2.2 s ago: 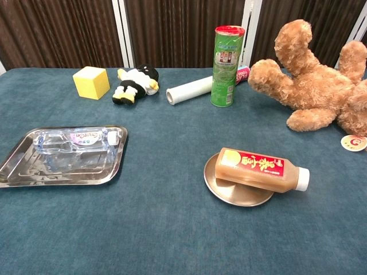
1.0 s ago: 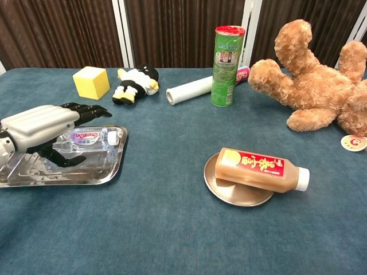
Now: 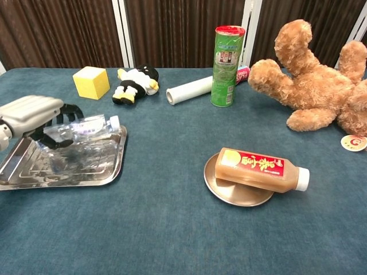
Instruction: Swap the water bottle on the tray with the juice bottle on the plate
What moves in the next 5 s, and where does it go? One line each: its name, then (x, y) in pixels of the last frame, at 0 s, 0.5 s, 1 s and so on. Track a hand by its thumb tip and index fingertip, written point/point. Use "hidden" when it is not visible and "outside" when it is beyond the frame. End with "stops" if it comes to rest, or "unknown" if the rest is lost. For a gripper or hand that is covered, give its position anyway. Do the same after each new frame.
clear water bottle: (77, 132) (130, 104) (169, 110) (179, 117) stops
juice bottle with red label: (261, 171) (261, 171) (261, 171) (261, 171) (261, 171) (261, 171) (261, 172) (260, 174) (245, 169) (200, 187) (165, 209)
left robot hand: (72, 142)/(82, 117) (122, 114)/(136, 92) (162, 119)/(174, 93) (164, 122)/(181, 88) (88, 133)/(109, 89) outside outside outside outside outside outside
right robot hand: outside outside outside outside (334, 203)/(306, 117) (288, 202)/(267, 130) (246, 194)/(238, 148) (242, 187)/(240, 152) (225, 183)/(224, 145) (182, 207)/(177, 164) (165, 226)/(143, 161)

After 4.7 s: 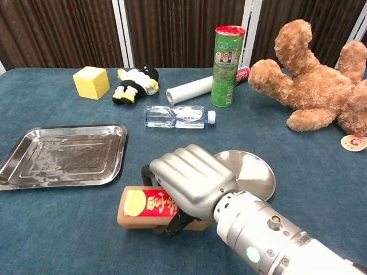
clear water bottle: (179, 117) (179, 117) (179, 117) (179, 117) (180, 125) (180, 119) (188, 105) (257, 136) (279, 166) (271, 164) (270, 178)
juice bottle with red label: (170, 207) (162, 209) stops
right robot hand: (155, 231)/(148, 186) (170, 206)/(144, 134) (170, 133)/(159, 74) (169, 127)/(162, 80) (169, 133)/(169, 105) (168, 127)/(170, 102) (175, 116)/(175, 86) (241, 149)/(236, 117) (265, 181)/(251, 147) (258, 185)/(225, 131) (287, 184)/(250, 117)

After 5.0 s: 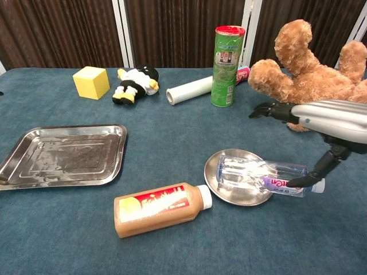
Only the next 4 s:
juice bottle with red label: (162, 209) (162, 209) (162, 209) (162, 209) (164, 207) (150, 171) (107, 132) (78, 133) (74, 142)
left robot hand: outside (18, 194)/(63, 131) (119, 241)/(168, 170) (151, 245)/(192, 182) (152, 238)/(186, 181) (139, 201)/(168, 144) (97, 158)/(124, 108) (66, 154)/(96, 114) (55, 155)/(87, 118)
right robot hand: (287, 184)/(250, 117) (366, 169)/(357, 103) outside outside outside outside outside (366, 184)/(362, 117) (366, 186)/(361, 119)

